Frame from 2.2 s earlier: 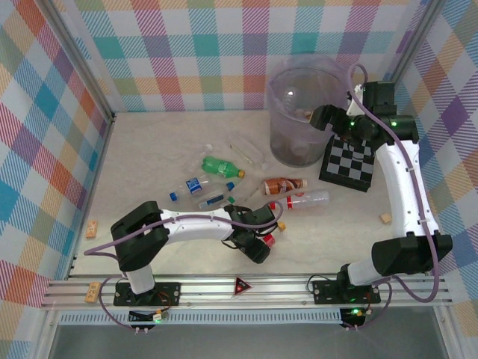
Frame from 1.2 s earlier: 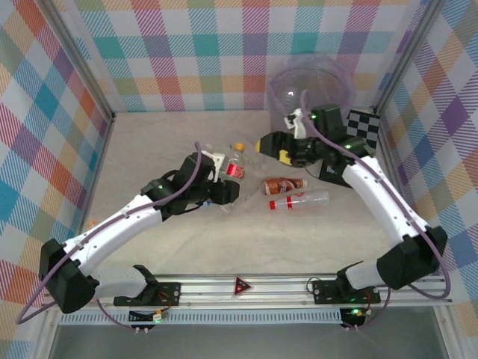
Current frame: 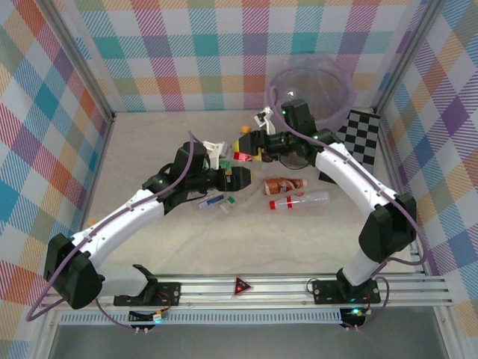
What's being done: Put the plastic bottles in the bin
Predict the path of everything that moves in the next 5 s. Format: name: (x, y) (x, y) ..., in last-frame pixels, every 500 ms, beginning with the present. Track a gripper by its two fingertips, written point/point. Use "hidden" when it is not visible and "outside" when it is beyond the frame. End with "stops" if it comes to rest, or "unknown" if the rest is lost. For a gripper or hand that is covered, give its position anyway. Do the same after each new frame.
red-label bottle with yellow cap: (242, 156) (273, 107) (308, 80) (302, 99) (300, 105) (299, 111) (297, 116) stops
clear bottle with white cap: hidden (196, 160) (196, 160) (196, 160) (196, 160) (196, 160) (196, 160) (196, 160) (196, 157) (192, 145) (206, 138)
robot's left gripper: (233, 175)/(251, 176) (206, 179)/(229, 177) (180, 183)/(205, 175) (177, 187)/(202, 180) (178, 189)/(204, 184) (174, 193)/(200, 184) (175, 167)/(200, 163) (181, 165)/(201, 166) (184, 169)/(197, 169) (180, 159)/(192, 159) (198, 156)/(208, 153)
robot's right gripper: (236, 149)/(244, 153) (265, 103)/(277, 105) (307, 70)/(320, 74) (297, 93)/(308, 99) (291, 103)/(309, 112) (303, 82)/(325, 92) (309, 101)/(330, 111) (312, 113)/(335, 121) (314, 117)/(337, 125) (311, 120)/(332, 127) (267, 128)/(284, 131)

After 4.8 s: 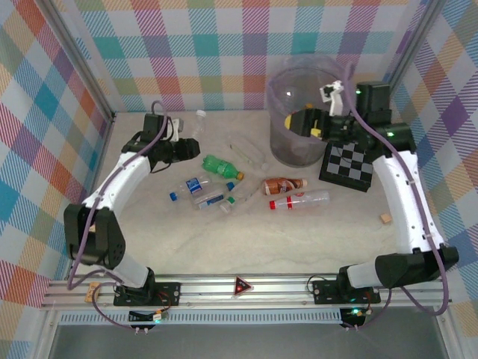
clear bottle with white cap: (194, 135) (231, 145) (241, 149) (243, 150) (277, 118) (313, 84) (312, 95) (308, 108) (308, 109) (308, 109) (307, 112)
robot's left gripper: (186, 152)/(197, 149) (228, 165)/(236, 163) (238, 170)/(245, 168) (238, 171)/(248, 168) (221, 170)/(242, 166) (186, 181)/(209, 174) (181, 185)/(204, 179) (180, 188)/(203, 184) (179, 189)/(204, 185) (179, 192)/(205, 189) (179, 192)/(205, 192)
robot's right gripper: (286, 123)/(304, 127) (242, 143)/(259, 148) (240, 140)/(254, 146) (242, 143)/(250, 146) (260, 117)/(269, 119) (319, 68)/(331, 71) (306, 88)/(316, 92) (298, 103)/(308, 108) (291, 111)/(308, 119) (295, 93)/(316, 102) (303, 91)/(324, 98)

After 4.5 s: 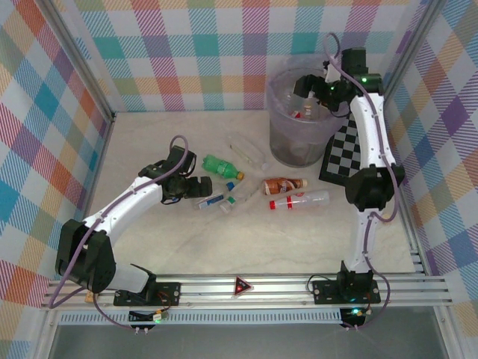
Pepsi bottle with blue cap: (190, 187) (188, 185) (186, 182) (184, 179) (185, 174) (192, 167) (220, 157) (232, 158) (245, 147) (285, 107) (317, 83)
robot's left gripper: (179, 192)/(205, 189) (179, 192)/(205, 192) (169, 189)/(194, 190) (169, 187)/(191, 187) (174, 194)/(188, 193) (186, 177)/(198, 174) (226, 172)/(234, 169) (241, 172)/(248, 169) (236, 174)/(251, 169) (213, 176)/(233, 171) (199, 185)/(222, 182)
robot's right gripper: (295, 92)/(316, 101) (303, 92)/(325, 99) (311, 120)/(334, 124) (310, 126)/(334, 130) (309, 128)/(332, 134) (273, 141)/(289, 143) (235, 146)/(250, 150) (233, 147)/(243, 151) (236, 137)/(246, 139) (284, 89)/(298, 88) (315, 64)/(330, 65)

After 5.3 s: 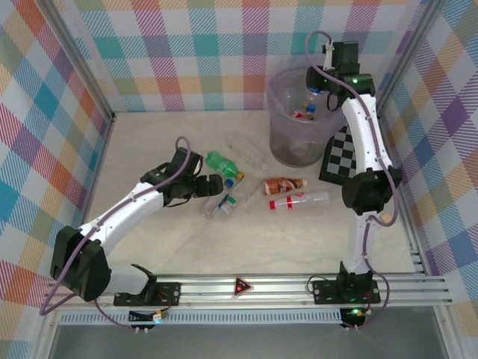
Pepsi bottle with blue cap: (315, 91) (316, 103) (316, 113) (316, 113) (317, 114) (317, 114) (317, 114) (317, 114) (317, 114) (317, 114) hidden
square water bottle with blue cap: (216, 200) (216, 200) (216, 199) (215, 198) (215, 197) (213, 194) (216, 186) (235, 164) (244, 162) (248, 155) (271, 123)
green bottle with yellow cap: (223, 165) (223, 165) (223, 165) (223, 165) (223, 165) (226, 163) (229, 160) stops
robot's left gripper: (195, 189)/(218, 186) (194, 193)/(217, 191) (195, 198)/(217, 196) (195, 198)/(217, 198) (201, 206)/(221, 207) (202, 207)/(215, 209) (203, 199)/(215, 201) (230, 182)/(239, 182) (238, 181)/(248, 180) (234, 178)/(251, 177) (224, 176)/(245, 176)
robot's right gripper: (313, 76)/(328, 76) (314, 96)/(330, 96) (307, 103)/(331, 103) (307, 87)/(334, 88) (302, 88)/(325, 92) (295, 124)/(311, 130) (281, 139)/(295, 146) (246, 151)/(260, 160) (239, 152)/(248, 158) (240, 150)/(248, 155) (266, 116)/(275, 119)

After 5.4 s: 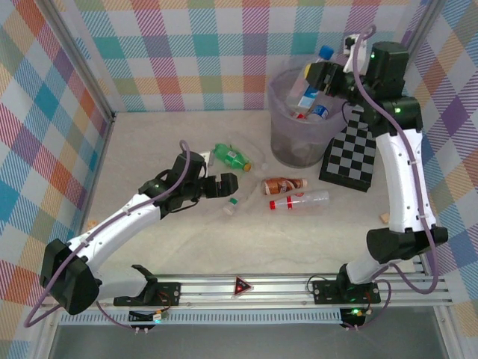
square water bottle with blue cap: (308, 82) (305, 89) (301, 96) (297, 104) (298, 105) (296, 106) (295, 105) (294, 107) (292, 113) stops
clear bottle with green neck label: (241, 194) (241, 194) (241, 194) (241, 194) (241, 194) (241, 194) (241, 194) (241, 194) (240, 188) (242, 172) (250, 168)
robot's left gripper: (211, 185)/(235, 183) (200, 195)/(226, 193) (201, 198)/(227, 196) (205, 198)/(230, 197) (207, 199)/(232, 197) (213, 199)/(238, 200) (223, 197)/(247, 201) (228, 204)/(242, 207) (228, 204)/(238, 206) (238, 183)/(247, 185) (255, 178)/(262, 180)
robot's right gripper: (308, 71)/(320, 74) (311, 63)/(323, 65) (297, 87)/(307, 90) (290, 100)/(300, 104) (288, 98)/(304, 105) (299, 76)/(321, 81) (306, 106)/(327, 113) (306, 126)/(327, 136) (307, 125)/(328, 135) (287, 133)/(303, 140) (252, 145)/(265, 153)

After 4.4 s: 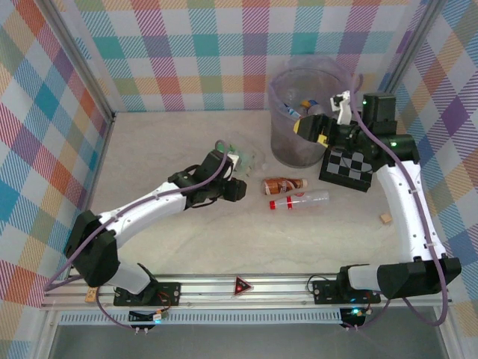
clear bottle with green neck label: (240, 173) (248, 169) (256, 165) (278, 127) (311, 96) (326, 92) (324, 100) stops
robot's left gripper: (233, 187)/(243, 189) (254, 178)/(262, 180) (254, 179)/(261, 181) (238, 177)/(260, 181) (227, 180)/(251, 181) (222, 186)/(246, 183) (222, 189)/(246, 186) (223, 190)/(246, 186) (223, 190)/(247, 187) (223, 191)/(247, 188) (216, 179)/(235, 166)
robot's right gripper: (295, 129)/(312, 136) (255, 144)/(269, 152) (252, 149)/(261, 154) (263, 124)/(274, 127) (309, 73)/(325, 72) (323, 71)/(338, 73) (318, 88)/(332, 89) (310, 95)/(329, 95) (307, 83)/(333, 84) (312, 82)/(326, 84) (310, 89)/(328, 93)

